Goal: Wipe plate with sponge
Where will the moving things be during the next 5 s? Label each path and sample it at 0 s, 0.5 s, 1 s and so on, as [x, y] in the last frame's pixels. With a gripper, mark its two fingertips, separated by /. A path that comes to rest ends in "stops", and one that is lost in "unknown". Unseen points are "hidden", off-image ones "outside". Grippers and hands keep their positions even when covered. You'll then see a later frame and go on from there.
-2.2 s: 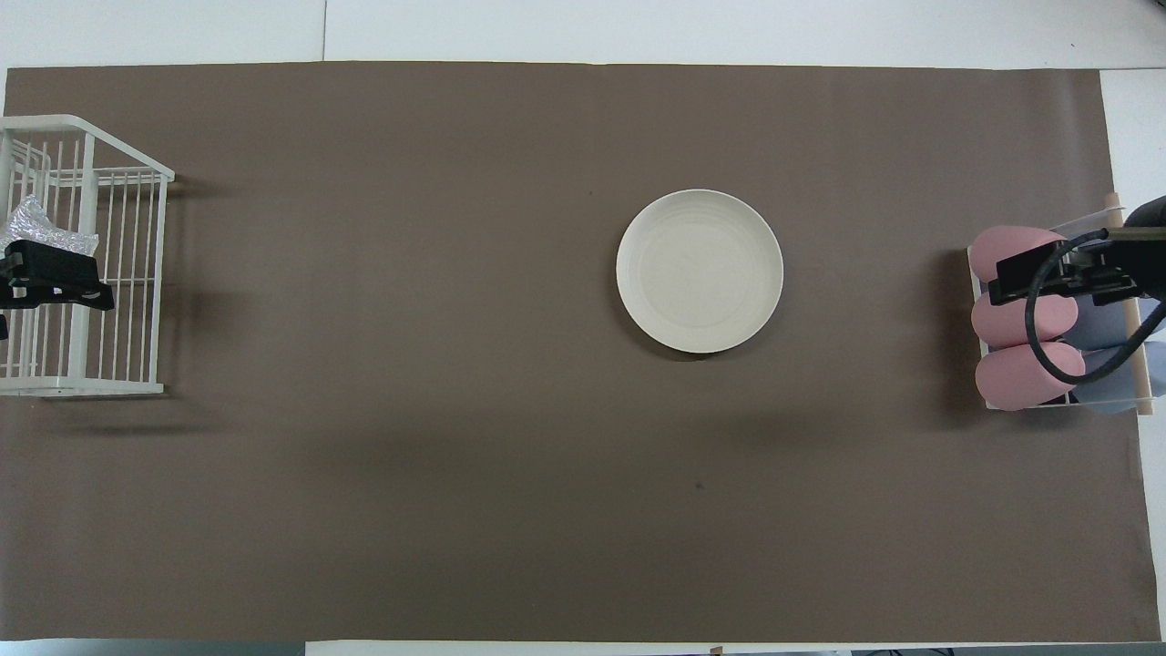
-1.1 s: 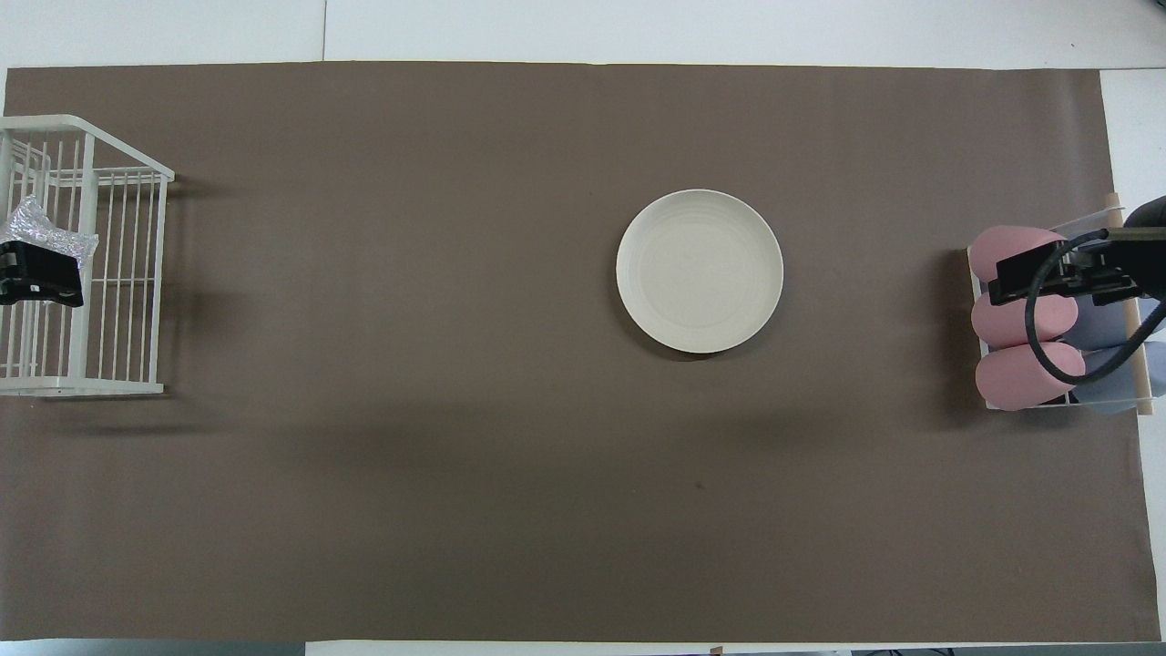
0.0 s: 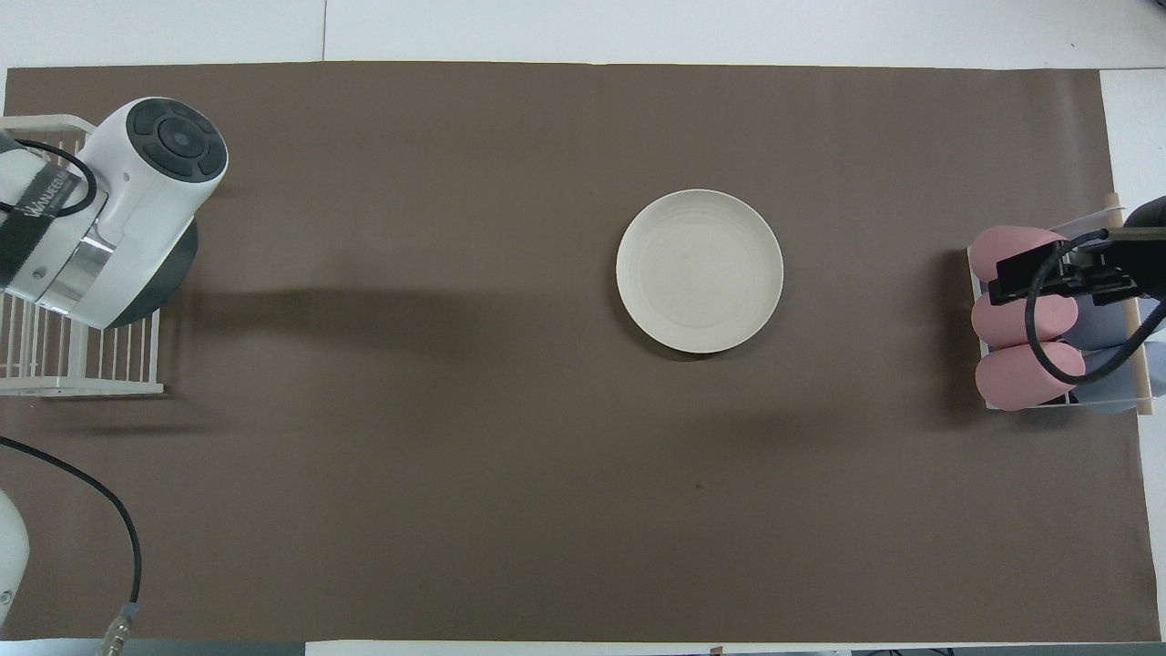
silver mesh sponge: hidden hidden hidden hidden hidden [62, 268] [153, 236] [252, 267] [350, 341] [434, 400] [456, 422]
robot's left gripper: [115, 247]/[16, 239] [111, 249]/[17, 241] [72, 257]/[49, 256] [63, 257]/[57, 257] [30, 242]/[25, 241] [59, 250]/[53, 251] [139, 228]/[136, 232] [221, 252]/[220, 255] [320, 345]/[320, 348] [397, 406]/[399, 408] [423, 425]/[424, 427]
robot's right gripper: [1093, 292]/[995, 292] [1093, 292]/[995, 292] [1093, 292]/[995, 292] [1094, 300]/[995, 285] [1084, 323]/[994, 269] [1089, 329]/[1000, 272] [1016, 350]/[960, 261] [899, 389]/[857, 289] [774, 424]/[745, 320] [677, 447]/[663, 340] [533, 518]/[527, 415]

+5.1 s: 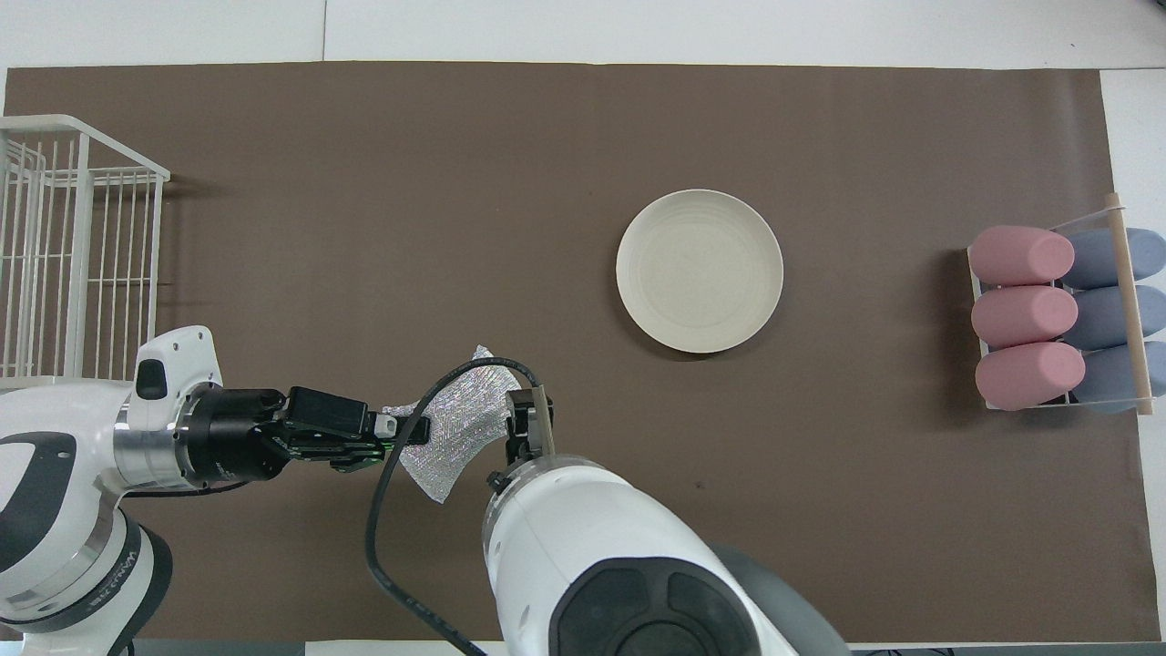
silver mesh sponge: [457, 425] [460, 435] [459, 440] [457, 444] [454, 448] [519, 429] [665, 339] [671, 322] [670, 320] [679, 317] [713, 311]
robot's left gripper: [424, 428]/[425, 429] [431, 436]/[433, 437] [431, 438]/[433, 440] [430, 438]/[431, 440] [430, 440]/[435, 448] [404, 430]/[420, 469] [383, 432]/[392, 465] [295, 459]/[296, 481] [262, 468]/[244, 476] [227, 422]/[180, 425] [174, 388]/[102, 382]
robot's right gripper: [525, 528]/[518, 426] [503, 505]/[498, 404] [483, 476]/[480, 377] [480, 447]/[475, 394] [479, 426]/[477, 414] [538, 407]/[535, 399] [690, 309]/[686, 303] [680, 299]/[676, 294] [739, 276]/[735, 271] [675, 301]/[672, 295] [734, 276]/[730, 272]

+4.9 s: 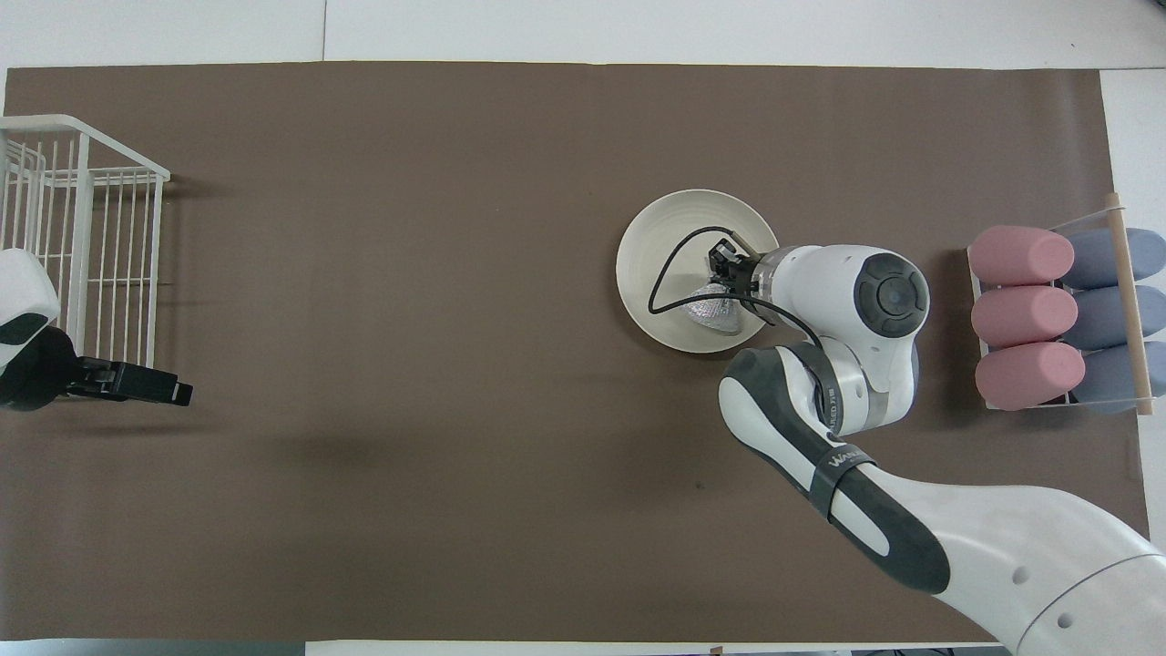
silver mesh sponge: [716, 310] [700, 315] [662, 324] [675, 335] [661, 362] [598, 372] [547, 359] stops
robot's left gripper: [183, 394]/[114, 389] [163, 377]/[87, 373] [162, 372]/[87, 370] [163, 372]/[87, 370] [163, 372]/[87, 369] [164, 371]/[89, 369] [194, 357]/[127, 368] [288, 320]/[269, 355] [453, 325]/[443, 367] [559, 343]/[537, 384] [563, 347]/[555, 364]
robot's right gripper: [721, 281]/[716, 276] [701, 289]/[697, 284] [674, 308]/[670, 302] [691, 307]/[687, 299] [714, 348]/[711, 338] [655, 353]/[653, 342] [571, 351]/[570, 341] [584, 350]/[583, 340] stops

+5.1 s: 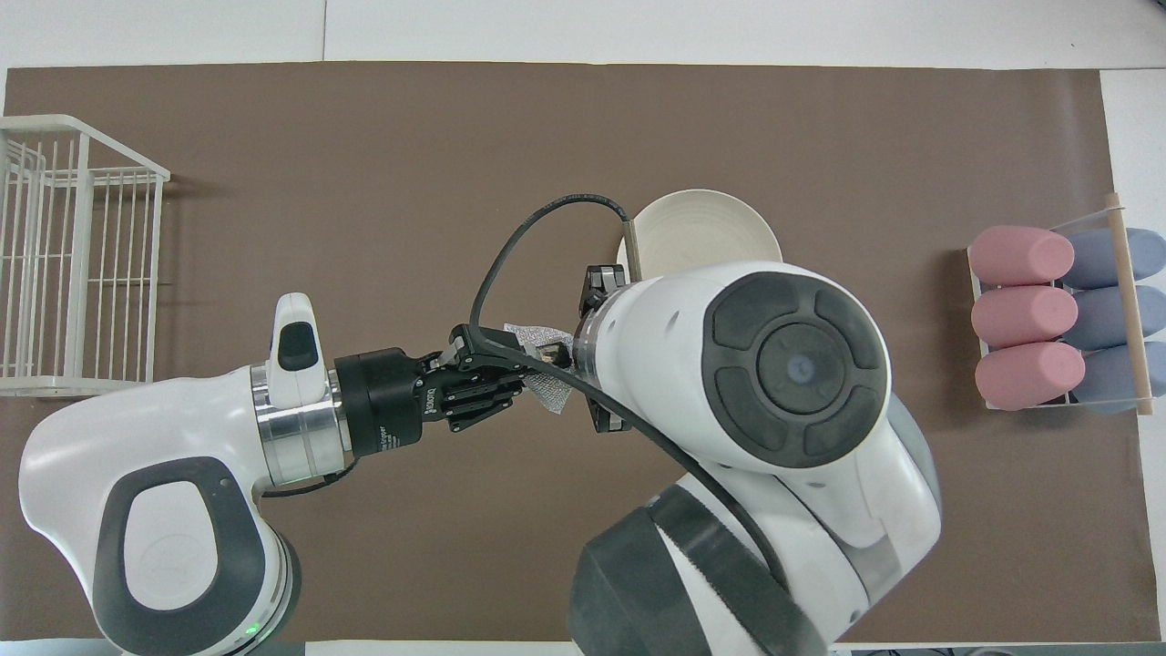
silver mesh sponge: [545, 363] [545, 359] [539, 327] [418, 324] [325, 357] [240, 366] hidden hidden hidden hidden hidden
robot's left gripper: [562, 348]/[558, 361] [558, 350]/[557, 354] [524, 328]/[523, 332] [399, 321]/[398, 325] [303, 358]/[301, 361] [197, 372]/[193, 374] [52, 362]/[46, 362] outside outside [44, 263]/[38, 262] [62, 263]/[29, 259]
robot's right gripper: [584, 350]/[583, 341] [588, 368]/[584, 321] [706, 370]/[659, 284] [896, 310]/[811, 263] [1009, 294]/[915, 281] [1109, 295]/[1009, 298] [1098, 289]/[999, 299] [1118, 294]/[1021, 300] stops

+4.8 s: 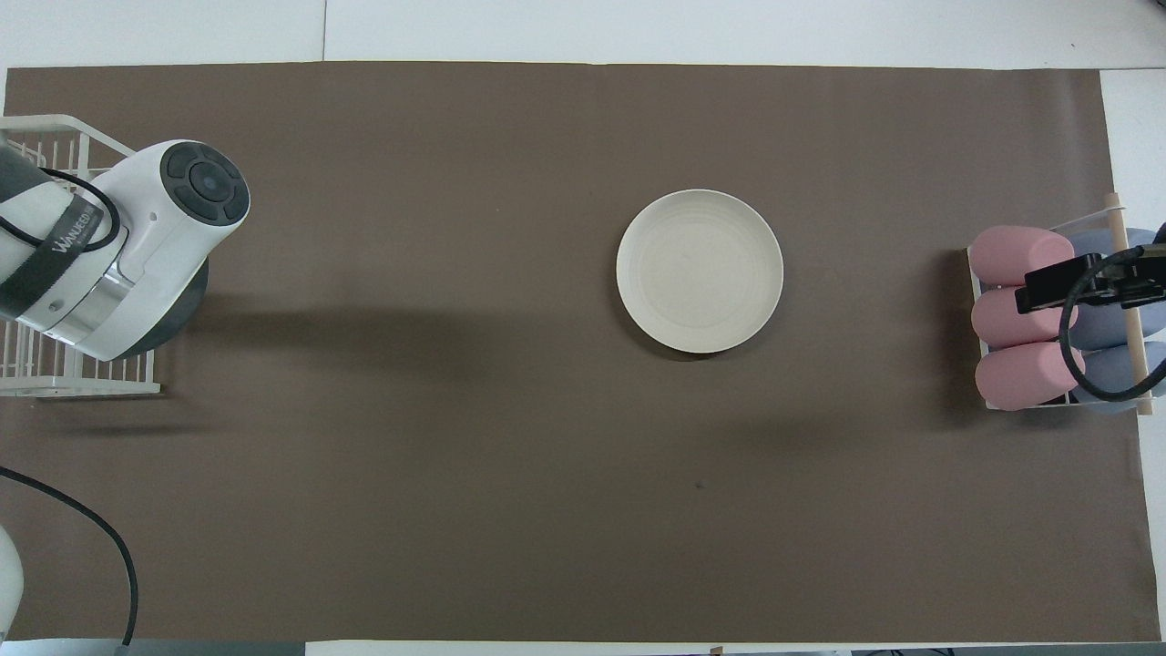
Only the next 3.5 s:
robot's left gripper: [48, 262]/[40, 261] [88, 266]/[13, 256] [111, 264]/[12, 255] [101, 232]/outside [65, 257]/outside [101, 324]/outside [124, 300]/[25, 326] unknown

